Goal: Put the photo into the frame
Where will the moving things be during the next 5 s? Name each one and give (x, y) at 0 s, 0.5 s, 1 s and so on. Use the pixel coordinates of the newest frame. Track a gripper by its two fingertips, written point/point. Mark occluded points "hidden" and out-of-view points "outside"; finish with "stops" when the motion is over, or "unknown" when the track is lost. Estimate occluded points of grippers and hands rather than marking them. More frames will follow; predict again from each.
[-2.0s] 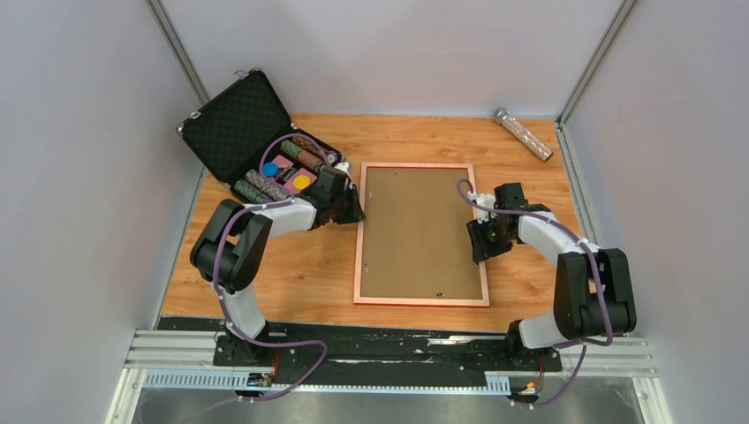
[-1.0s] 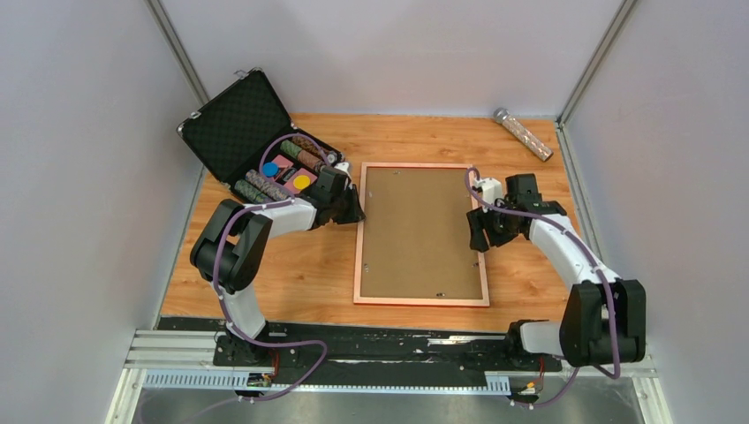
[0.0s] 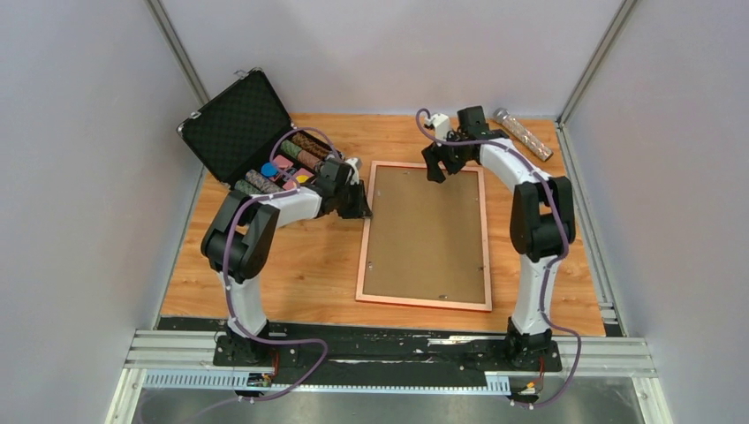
robot's left gripper: (367, 217)/(372, 216) (375, 218)/(379, 218) (378, 218)/(382, 218) (378, 218)/(382, 218) (378, 218)/(382, 218) (378, 218)/(382, 218) (378, 218)/(382, 218) (374, 218)/(387, 218) (360, 202)/(386, 205) (363, 193)/(389, 197) (371, 190)/(395, 195)
robot's right gripper: (429, 179)/(444, 165) (419, 176)/(432, 161) (417, 176)/(427, 163) (419, 176)/(428, 165) (423, 173)/(428, 166) (425, 173)/(431, 166) (420, 165)/(433, 154) (431, 177)/(447, 168) (485, 187)/(504, 185) (486, 203)/(501, 204) (489, 206)/(499, 207)

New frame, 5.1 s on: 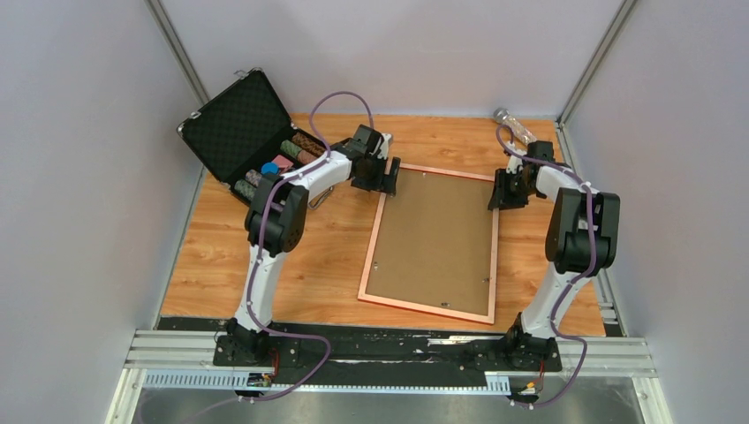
robot's left gripper: (372, 190)/(396, 195) (376, 190)/(396, 194) (379, 190)/(395, 194) (383, 191)/(393, 193) (383, 191)/(391, 193) (376, 190)/(396, 197) (360, 207)/(384, 218) (364, 233)/(385, 247) (364, 238)/(384, 251) stops
robot's right gripper: (490, 207)/(498, 208) (491, 207)/(498, 207) (492, 206)/(498, 207) (492, 206)/(498, 207) (492, 207)/(497, 207) (491, 206)/(497, 207) (491, 203)/(495, 205) (487, 190)/(491, 192) stops

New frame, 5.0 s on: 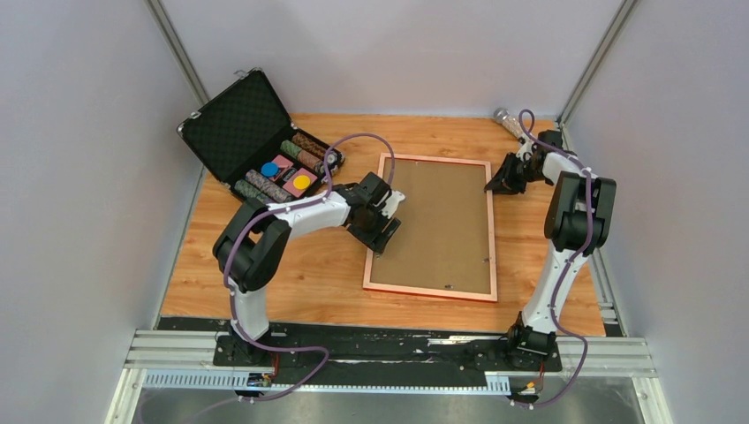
robot's left gripper: (366, 241)/(382, 253) (365, 242)/(379, 254) (363, 245)/(376, 256) (358, 236)/(378, 253) (359, 233)/(379, 250) (360, 236)/(378, 252) (360, 236)/(378, 253) (359, 236)/(377, 253) (354, 225)/(376, 246) (347, 201)/(372, 219) (341, 198)/(366, 214)
robot's right gripper: (488, 188)/(491, 191) (488, 188)/(492, 191) (488, 188)/(492, 191) (488, 188)/(492, 191) (488, 188)/(491, 191) (488, 188)/(492, 191) (488, 188)/(492, 191) (488, 188)/(492, 191) (485, 191)/(492, 196) (483, 213)/(491, 215) (487, 209)/(491, 209)

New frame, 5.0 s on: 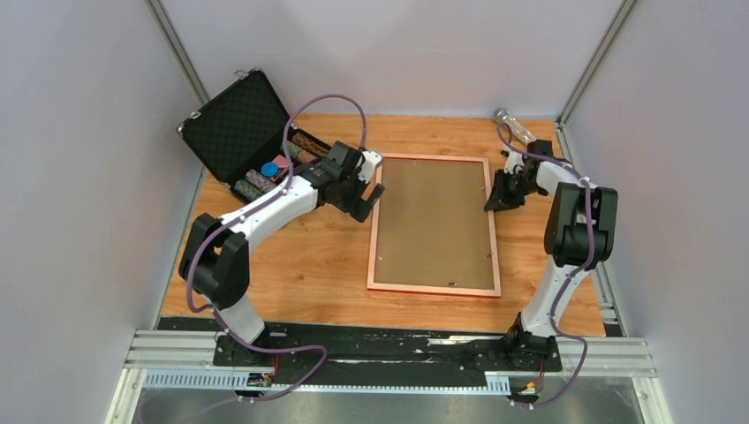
pink wooden picture frame: (433, 224) (449, 225) (456, 244) (443, 242) (435, 241) stops
robot's left gripper: (341, 198)/(366, 215) (330, 188)/(357, 205) (337, 196)/(362, 213) (347, 205)/(370, 219) (345, 204)/(366, 218) (343, 207)/(359, 221) (348, 207)/(359, 216) (351, 209)/(359, 216) (347, 198)/(368, 213) (365, 194)/(379, 202) (370, 194)/(375, 196)
robot's right gripper: (487, 209)/(491, 209) (495, 198)/(498, 197) (482, 198)/(484, 196) (449, 192)/(451, 190) (445, 191)/(447, 188) stops

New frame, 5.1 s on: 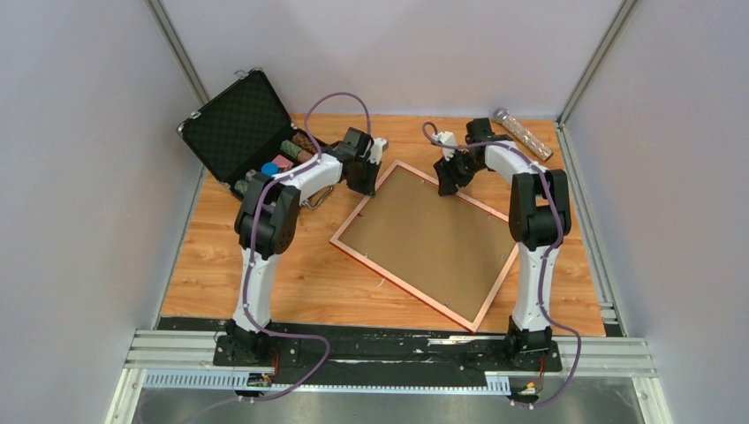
pink wooden picture frame: (433, 240) (426, 237) (418, 233) stops
robot's left gripper: (371, 194)/(372, 194) (362, 194)/(362, 194) (346, 203)/(346, 203) (345, 207)/(345, 207) (342, 210)/(355, 205) (342, 210)/(361, 202) stops
robot's right gripper: (440, 194)/(449, 185) (452, 177)/(476, 168) (486, 192)/(513, 195) (484, 223)/(509, 226) (486, 228)/(503, 229) (487, 226)/(499, 227) stops

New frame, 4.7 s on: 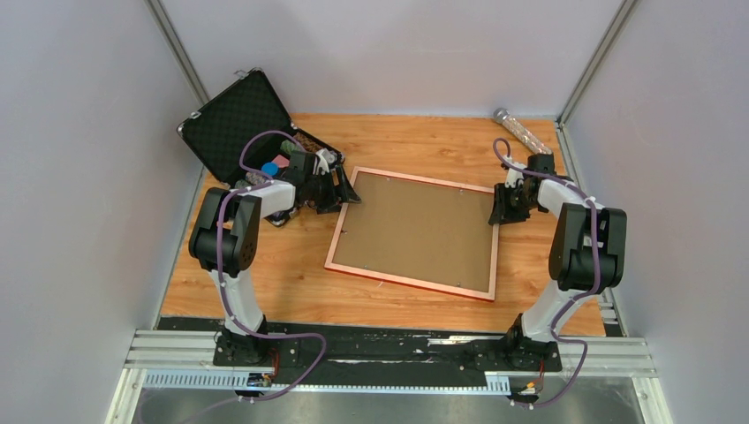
robot's left gripper: (342, 210)/(361, 201) (342, 210)/(361, 201) (342, 210)/(361, 201) (342, 210)/(360, 201) (342, 210)/(360, 201) (342, 210)/(360, 201) (340, 209)/(360, 202) (323, 193)/(349, 192) (302, 161)/(332, 164) (301, 172)/(330, 181) (296, 170)/(325, 184)
robot's right gripper: (490, 222)/(497, 222) (489, 223)/(498, 223) (491, 224)/(496, 223) (491, 223)/(496, 223) (491, 219)/(496, 219) (487, 213)/(501, 213) (491, 207)/(509, 205) (504, 183)/(539, 174) (514, 175)/(550, 175) (481, 192)/(512, 184) (440, 232)/(464, 210)

